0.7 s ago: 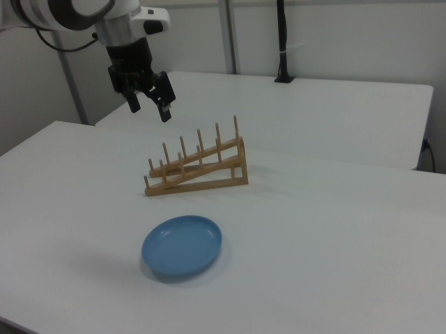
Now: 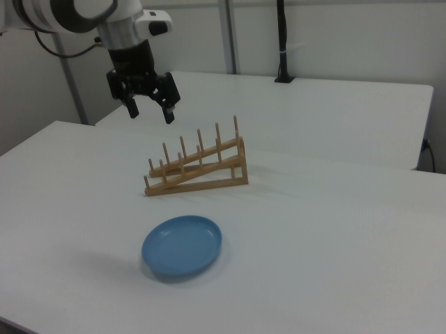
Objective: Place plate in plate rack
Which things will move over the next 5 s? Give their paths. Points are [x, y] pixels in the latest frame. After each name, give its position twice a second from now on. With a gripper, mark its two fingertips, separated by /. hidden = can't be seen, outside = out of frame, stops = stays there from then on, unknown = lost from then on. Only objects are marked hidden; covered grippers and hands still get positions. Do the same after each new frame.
blue plate: [182, 246] [182, 246] [182, 246] [182, 245] [181, 241] [182, 224] [186, 192] [177, 151] [165, 107] [166, 106] [169, 114]
gripper: [170, 122]/[138, 117] [202, 161]/[165, 159] [222, 211]/[188, 206] [225, 244]/[195, 236] [224, 256]/[203, 249] [218, 246]/[215, 244] [219, 199]/[218, 198] [212, 144]/[211, 144] [185, 86]/[183, 86] [173, 84]/[172, 85] [173, 96]/[172, 97]

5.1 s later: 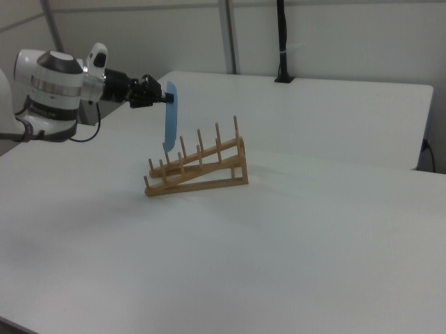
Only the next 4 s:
blue plate: [170, 117] [171, 127] [172, 138] [173, 143] [174, 147] stops
gripper: [173, 98]/[172, 99] [172, 109]/[172, 109] [172, 115]/[171, 116] [175, 109]/[168, 120] [176, 102]/[164, 109] [154, 105]/[142, 102] [132, 116]/[120, 104] [125, 131]/[113, 116] [143, 125]/[115, 118]

